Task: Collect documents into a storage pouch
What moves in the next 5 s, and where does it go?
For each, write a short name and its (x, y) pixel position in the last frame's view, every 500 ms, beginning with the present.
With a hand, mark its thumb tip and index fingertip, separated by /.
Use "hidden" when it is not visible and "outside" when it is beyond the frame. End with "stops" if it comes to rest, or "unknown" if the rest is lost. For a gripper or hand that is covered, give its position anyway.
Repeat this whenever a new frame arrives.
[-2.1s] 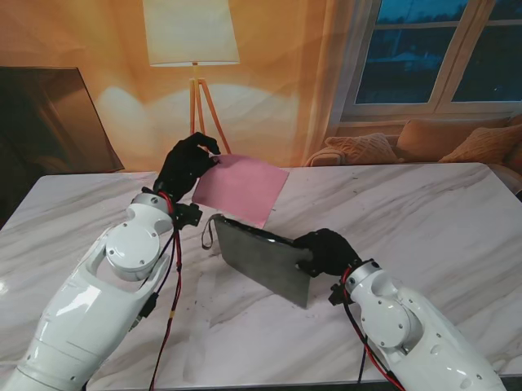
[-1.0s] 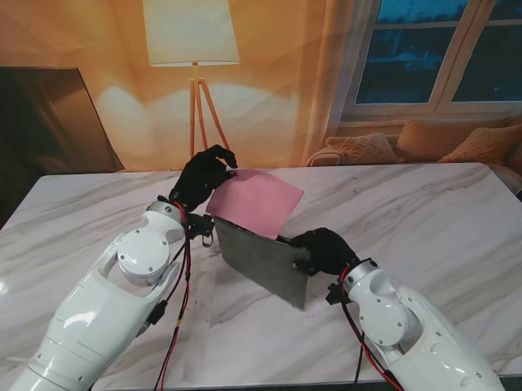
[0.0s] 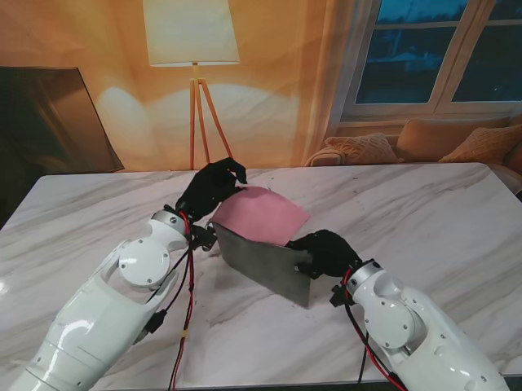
pink paper document: (259, 220) (262, 227) (264, 234) (265, 234) (265, 233) (264, 233) (266, 235) (263, 231) (263, 231) (264, 231) (262, 237)
left robot hand: (244, 189)/(245, 182) (245, 198)/(247, 191) (241, 208)/(245, 199) (239, 208)/(245, 200) (244, 204)/(248, 196) (243, 205)/(247, 196) (244, 212)/(250, 202) (237, 205)/(244, 199) (237, 201)/(240, 195) (237, 202)/(236, 198) (232, 214)/(230, 209)
right robot hand: (296, 267)/(287, 245) (297, 266)/(293, 247) (298, 264)/(298, 247) (298, 266)/(297, 248) (296, 270)/(294, 252) stops

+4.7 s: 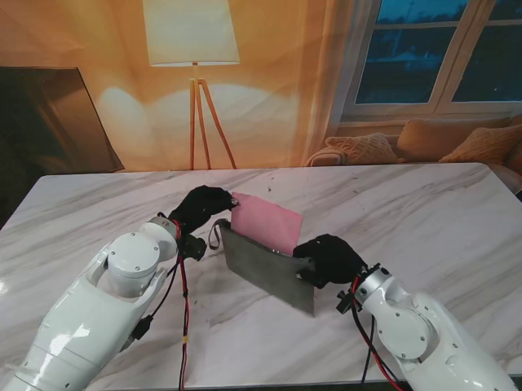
pink paper document: (264, 231) (260, 240) (259, 239) (257, 241) (257, 242) (258, 244) (257, 249) (258, 255) (260, 259) (262, 256) (262, 260)
left robot hand: (237, 203)/(235, 200) (229, 221)/(228, 214) (229, 203)/(236, 185) (251, 203)/(261, 185) (260, 214)/(271, 201) (256, 219)/(265, 215) (249, 225)/(259, 222) (252, 233)/(262, 230) (256, 237)/(265, 231) (263, 231)/(270, 227) (257, 239)/(267, 232)

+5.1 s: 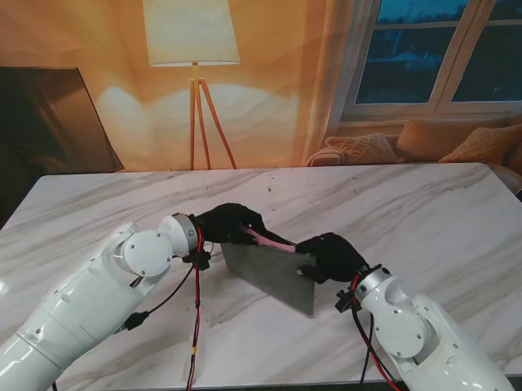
left robot hand: (256, 241)/(267, 234) (255, 240)/(263, 233) (253, 238)/(259, 232) (252, 237)/(255, 231) (253, 241)/(255, 232) (260, 243)/(268, 234) (268, 244)/(277, 236) (251, 237)/(260, 225) (211, 242)/(222, 225) (198, 251)/(208, 233) (205, 247)/(213, 232)

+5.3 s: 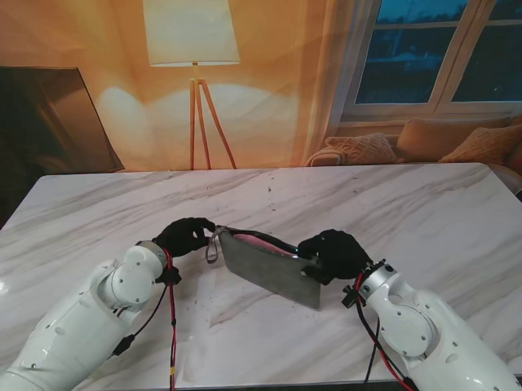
grey zippered pouch: (270, 265) (270, 266) (270, 266) (270, 267) (270, 266) (264, 261) (265, 258) (271, 259) (277, 259) (283, 259) (288, 261)
left robot hand: (209, 241)/(215, 229) (212, 248)/(217, 233) (219, 248)/(224, 230) (224, 244)/(229, 228) (223, 248)/(227, 231) (217, 240)/(221, 225) (218, 239)/(221, 225) (223, 240)/(227, 224) (231, 241)/(234, 224) (239, 243)/(243, 225) (248, 248)/(252, 229)
right robot hand: (302, 272)/(298, 252) (302, 272)/(299, 253) (301, 273)/(298, 253) (300, 273)/(297, 252) (299, 270)/(298, 250) (306, 266)/(300, 248) (305, 253)/(297, 232) (282, 263)/(277, 248) (271, 265)/(268, 252) (263, 265)/(262, 253) (263, 262)/(264, 250)

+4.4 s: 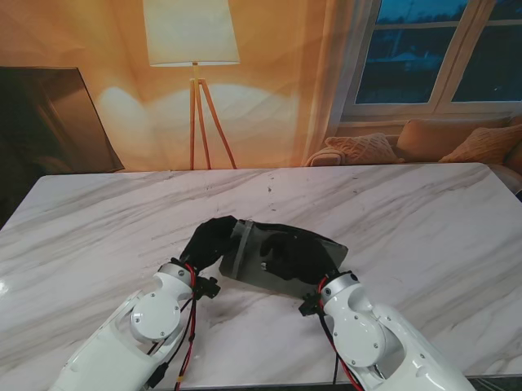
grey zippered pouch: (282, 259) (287, 261) (292, 262) (294, 263) (293, 262) (289, 262) (282, 260) (276, 258) (269, 257) (262, 259) (247, 253)
left robot hand: (237, 242)/(241, 225) (246, 247)/(251, 228) (255, 252)/(260, 231) (257, 250)/(262, 230) (256, 245)/(259, 227) (254, 243)/(254, 226) (249, 240)/(250, 224) (245, 238)/(245, 222) (241, 237)/(241, 222) (240, 237)/(240, 223) (228, 232)/(227, 218)
right robot hand: (263, 266)/(262, 253) (263, 262)/(264, 250) (263, 259)/(265, 247) (271, 259)/(273, 246) (282, 255)/(280, 239) (291, 245)/(286, 230) (298, 237)/(294, 225) (305, 229)/(303, 221) (307, 231)/(304, 224) (313, 231)/(311, 223) (321, 230)/(319, 222)

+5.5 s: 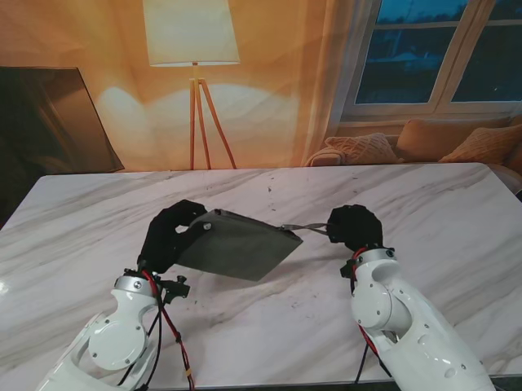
grey zippered pouch: (237, 244) (234, 239) (240, 234) (248, 229) (253, 231) (258, 236) (263, 241) (272, 245) (275, 254) stops
left robot hand: (210, 226)/(208, 213) (203, 220)/(200, 207) (209, 214)/(206, 201) (218, 208)/(215, 194) (221, 210)/(218, 196) (219, 217)/(217, 202) (214, 224)/(212, 211) (206, 228)/(206, 220) (207, 225)/(206, 212) (214, 226)/(210, 203) (232, 231)/(228, 203)
right robot hand: (329, 233)/(328, 226) (338, 237)/(338, 230) (332, 239)/(331, 224) (322, 241)/(320, 215) (316, 239)/(315, 215) (312, 236)/(312, 219) (308, 231)/(309, 219) (305, 226)/(306, 212) (304, 231)/(306, 209) (299, 235)/(300, 201) (299, 248)/(297, 206)

